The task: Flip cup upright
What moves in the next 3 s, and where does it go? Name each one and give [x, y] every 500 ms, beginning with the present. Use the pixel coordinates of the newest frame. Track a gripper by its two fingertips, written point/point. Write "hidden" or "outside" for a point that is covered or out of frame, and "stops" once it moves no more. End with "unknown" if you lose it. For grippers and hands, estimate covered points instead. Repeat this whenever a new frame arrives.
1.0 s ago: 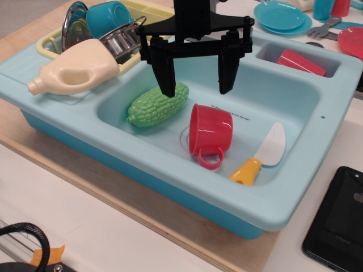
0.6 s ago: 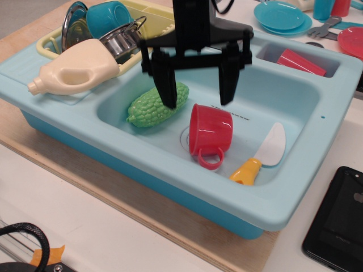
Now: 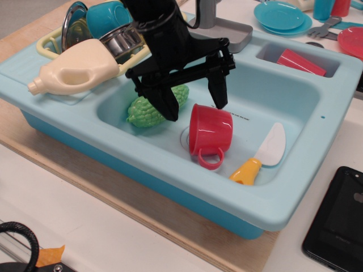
red plastic cup with handle: [210, 133] [210, 133] [210, 133] [197, 132] [203, 136] [208, 133] [213, 132]
black robot gripper: [174, 120]/[221, 108] [180, 124]/[221, 110] [198, 132]/[223, 120] [211, 131]/[219, 128] [223, 140]/[230, 139] [223, 139]/[238, 138] [212, 140]/[248, 138]

